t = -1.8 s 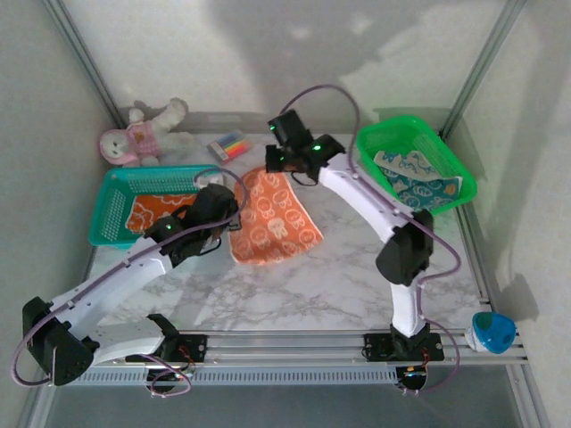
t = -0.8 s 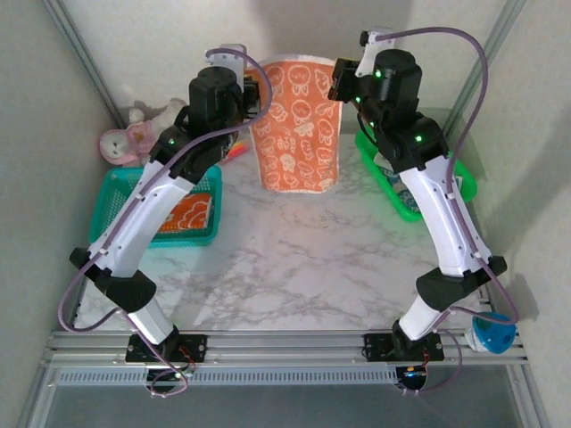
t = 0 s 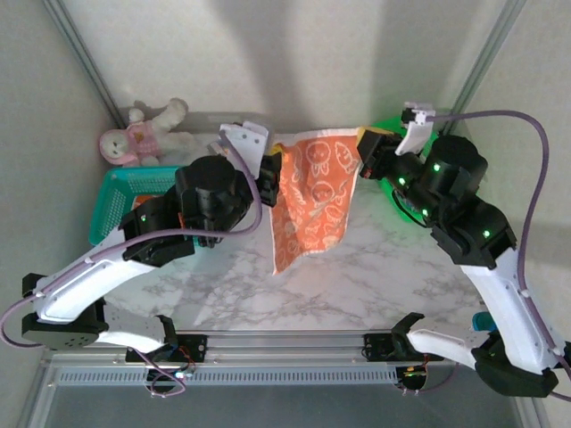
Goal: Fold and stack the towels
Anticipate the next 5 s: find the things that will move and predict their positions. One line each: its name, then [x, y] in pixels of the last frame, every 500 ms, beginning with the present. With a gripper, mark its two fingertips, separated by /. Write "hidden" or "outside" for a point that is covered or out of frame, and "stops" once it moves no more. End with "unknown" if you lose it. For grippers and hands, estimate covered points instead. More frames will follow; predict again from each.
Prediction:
orange bunny-print towel: [313, 194] [302, 210] [309, 193] [308, 191] [307, 189] [307, 192] [309, 205] [309, 216] [309, 219] stops
robot's left gripper: [277, 146]/[277, 146] [244, 136]/[244, 136] [265, 138]/[265, 138] [268, 141]/[268, 141] [270, 123]/[270, 123] [269, 147]/[269, 147] [270, 159]/[270, 159] [272, 192]/[272, 192] [270, 209]/[270, 209] [271, 220]/[272, 220] [269, 234]/[272, 235]
robot's right gripper: [362, 130]/[362, 130] [350, 129]/[350, 129] [334, 118]/[334, 118] [341, 132]/[341, 132] [346, 121]/[346, 121] [345, 132]/[345, 132] [349, 149]/[349, 149] [353, 178]/[353, 178] [346, 204]/[346, 204] [347, 220]/[347, 220] [346, 229]/[346, 229]

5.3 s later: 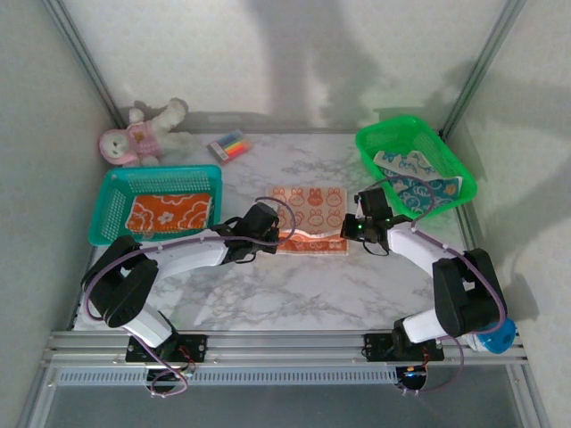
robot's left gripper: [270, 233]/[273, 234] [265, 240]/[282, 244] [259, 235]/[281, 240] [252, 207]/[268, 205] [261, 195]/[271, 194] [255, 195]/[266, 194] [257, 181]/[267, 179] [261, 188]/[269, 186] [262, 179]/[270, 175] [260, 188]/[268, 183] [262, 189]/[266, 186]
robot's right gripper: [345, 229]/[345, 229] [341, 232]/[352, 235] [343, 231]/[355, 234] [338, 213]/[350, 216] [338, 191]/[348, 195] [345, 196]/[354, 199] [345, 188]/[352, 191] [344, 185]/[351, 188] stops

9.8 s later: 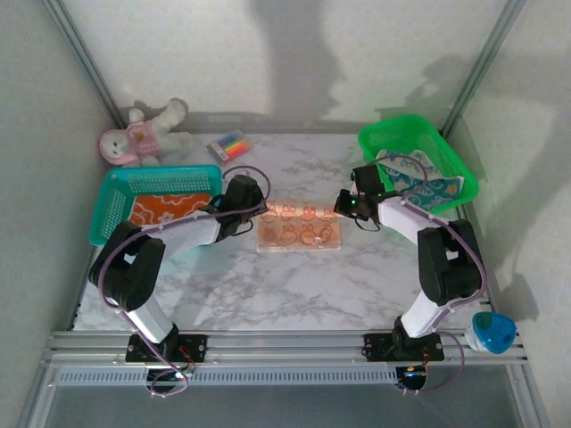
robot's left gripper: [259, 198]/[259, 198] [258, 211]/[258, 211] [258, 217]/[258, 217] [257, 223]/[257, 223] [255, 229]/[258, 228] [247, 228]/[260, 224] [248, 233]/[263, 228] [253, 240]/[261, 236] [254, 244]/[254, 244] [253, 242]/[253, 242] [256, 255]/[256, 255]
robot's right gripper: [339, 206]/[339, 206] [339, 215]/[339, 215] [340, 219]/[340, 219] [338, 226]/[338, 226] [337, 229]/[341, 230] [339, 228]/[348, 230] [337, 234]/[348, 237] [336, 241]/[347, 244] [335, 239]/[346, 241] stops

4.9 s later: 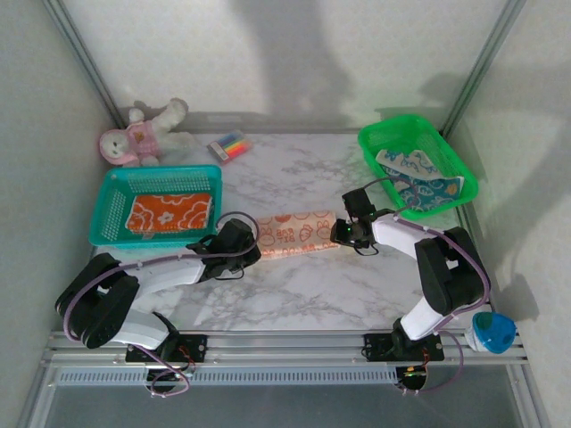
robot's left gripper: [256, 252]/[256, 252] [256, 255]/[256, 255] [259, 253]/[259, 253] [260, 249]/[260, 249] [262, 257]/[262, 257] [252, 270]/[264, 264] [251, 250]/[265, 243] [254, 255]/[266, 248] [259, 250]/[271, 244] [256, 251]/[269, 246] [264, 246]/[264, 246]
robot's right gripper: [335, 238]/[345, 240] [340, 237]/[340, 237] [340, 232]/[340, 232] [343, 230]/[343, 230] [343, 231]/[343, 231] [338, 235]/[346, 237] [327, 221]/[341, 223] [324, 228]/[338, 230] stops

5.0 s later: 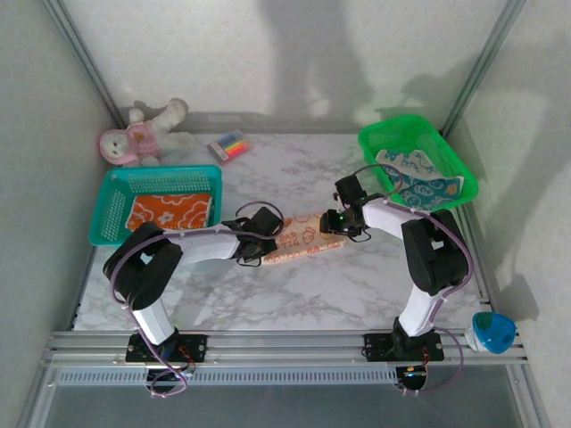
orange bunny-print towel: [300, 237] [294, 232] [237, 207] [208, 196] [195, 205] [189, 208] [188, 209] [196, 202] [199, 206] [194, 203] [189, 203]
robot's left gripper: [263, 246]/[263, 246] [256, 229]/[256, 229] [227, 188]/[227, 188] [183, 163]/[183, 163] [165, 179]/[165, 179] [162, 178]/[162, 178] [170, 180]/[170, 180] [179, 171]/[179, 171] [184, 179]/[184, 179] [166, 184]/[166, 184] [152, 187]/[152, 187]
robot's right gripper: [325, 229]/[338, 231] [328, 215]/[356, 221] [335, 209]/[365, 216] [335, 211]/[365, 218] [334, 212]/[364, 219] stops

